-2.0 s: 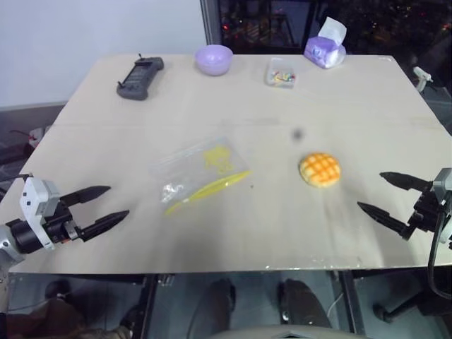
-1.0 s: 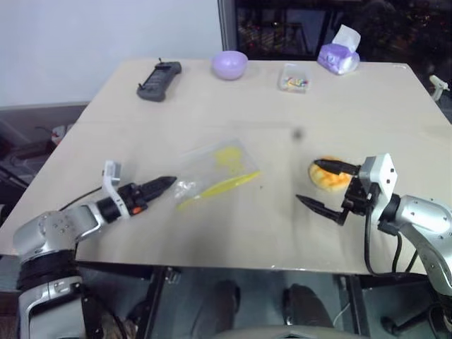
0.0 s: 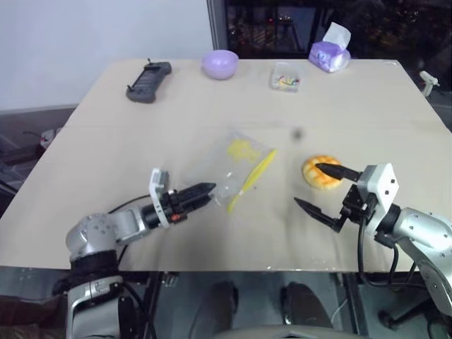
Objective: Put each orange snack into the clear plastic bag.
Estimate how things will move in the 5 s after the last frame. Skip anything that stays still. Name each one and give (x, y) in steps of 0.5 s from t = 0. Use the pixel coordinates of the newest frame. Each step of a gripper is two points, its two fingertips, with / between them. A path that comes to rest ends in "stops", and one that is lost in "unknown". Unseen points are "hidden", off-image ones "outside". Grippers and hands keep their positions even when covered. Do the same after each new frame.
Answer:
clear plastic bag with yellow zipper: (230, 168) (239, 160) (248, 149) (256, 141) (249, 128) (235, 128) stops
left gripper: (214, 196)/(217, 184) (218, 180)/(224, 167) (226, 159)/(232, 149) (232, 150)/(237, 144) (225, 127)/(228, 124) (214, 122)/(216, 118) (215, 120)/(222, 123) (219, 118)/(233, 129) (221, 122)/(237, 134) (223, 129)/(233, 137) (221, 132)/(224, 134)
right gripper: (314, 165)/(293, 197) (310, 159)/(288, 191) (307, 153)/(285, 186) (304, 151)/(281, 182) (282, 135)/(266, 165) (267, 133)/(262, 151) (265, 129)/(264, 134) (266, 117)/(265, 121) (265, 107)/(263, 110) (267, 108)/(265, 112) (270, 113)/(267, 120)

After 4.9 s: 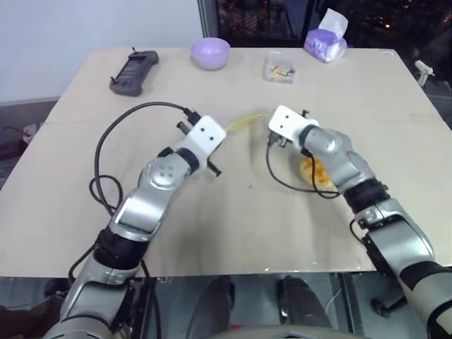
clear plastic bag with yellow zipper: (239, 128) (236, 134) (236, 137) (242, 145) (243, 149) (246, 149) (244, 141) (245, 135) (244, 132) (238, 133) (237, 133)
left gripper: (222, 131)/(225, 133) (219, 137)/(221, 139) (220, 140)/(221, 142) (225, 142)/(226, 145) (220, 143)/(221, 145) (225, 135)/(226, 139) (219, 126)/(221, 129) (230, 124)/(232, 130) (225, 129)/(227, 135) (214, 132)/(216, 136) (212, 133)/(214, 136)
right gripper: (272, 113)/(269, 119) (260, 112)/(250, 131) (246, 114)/(237, 136) (258, 129)/(250, 143) (260, 121)/(255, 145) (270, 131)/(263, 153) (271, 114)/(263, 146) (272, 113)/(257, 143) (288, 109)/(270, 138) (315, 144)/(295, 163) (323, 162)/(309, 172)

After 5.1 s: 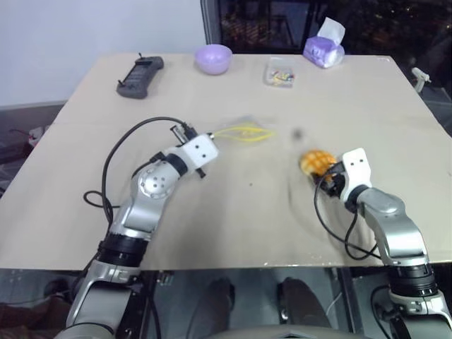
clear plastic bag with yellow zipper: (237, 133) (241, 133) (238, 135) (239, 135) (242, 141) (241, 147) (241, 145) (241, 144) (238, 142) (237, 143) (239, 133)
round orange bun: (319, 165) (275, 137) (264, 144) (263, 145) (265, 143) (258, 151) (254, 150) (249, 148) (242, 146) (240, 143) (248, 131)
left gripper: (212, 133)/(214, 136) (216, 134)/(218, 137) (227, 139)/(228, 143) (232, 148)/(232, 154) (232, 157)/(232, 162) (236, 157)/(236, 162) (232, 155)/(232, 159) (228, 152)/(229, 157) (218, 143)/(220, 146) (214, 136)/(218, 138) (213, 129)/(217, 131)
right gripper: (323, 164)/(311, 173) (286, 138)/(276, 146) (275, 145)/(266, 152) (275, 145)/(266, 152) (278, 142)/(269, 150) (272, 148)/(264, 158) (271, 144)/(261, 156) (271, 139)/(259, 153) (275, 129)/(261, 147) (271, 141)/(261, 160) (275, 129)/(273, 132)

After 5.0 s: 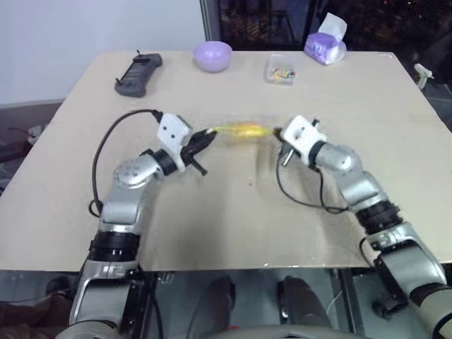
clear plastic bag with yellow zipper: (239, 133) (240, 135) (241, 143) (243, 151) stops
round orange bun: (248, 131) (255, 134) (257, 143) (259, 152) stops
left gripper: (213, 129)/(217, 131) (218, 130)/(221, 133) (225, 141)/(227, 145) (232, 152)/(233, 157) (233, 155)/(233, 160) (234, 157)/(234, 163) stops
right gripper: (275, 129)/(273, 132) (274, 121)/(271, 130) (270, 132)/(264, 148) (265, 143)/(257, 165) (244, 150)/(240, 168) (235, 153)/(235, 165) (233, 155)/(233, 165) (232, 156)/(232, 166) (231, 157)/(230, 167) (230, 159)/(230, 167) (230, 160)/(230, 164)

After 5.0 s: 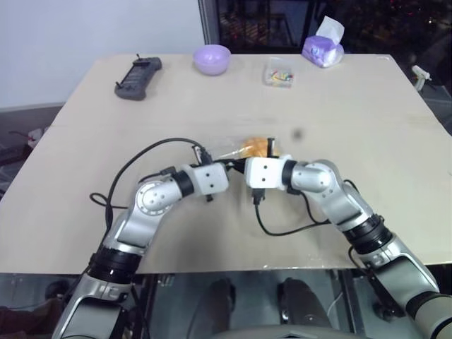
right gripper: (230, 160)/(230, 164) (230, 160)/(230, 164) (256, 162)/(256, 166) (251, 162)/(250, 175) (253, 161)/(251, 172) (254, 159)/(253, 169) (256, 156)/(254, 167) (248, 150)/(245, 166) (230, 154)/(229, 160) (227, 155)/(227, 161) (229, 145)/(226, 171)

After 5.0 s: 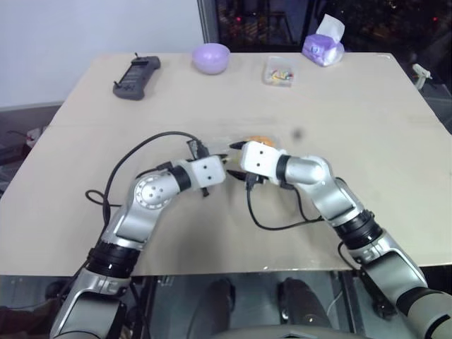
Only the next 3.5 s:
clear plastic bag with yellow zipper: (242, 150) (242, 150) (242, 150) (242, 149) (246, 143) (248, 146) (249, 156) (250, 167)
round orange bun: (258, 150) (258, 150) (257, 150) (257, 149) (254, 143) (256, 145) (260, 152) (265, 160)
left gripper: (228, 155)/(229, 160) (227, 155)/(228, 160) (227, 154)/(228, 160) (227, 153)/(228, 159) (220, 145)/(221, 150) (213, 148)/(218, 158) (207, 163)/(218, 182) (200, 178)/(217, 206)
right gripper: (229, 145)/(226, 171) (222, 154)/(221, 161) (231, 155)/(230, 161) (241, 156)/(240, 161) (280, 146)/(279, 151) (299, 147)/(293, 158) (317, 158)/(304, 179) (335, 169)/(314, 199)

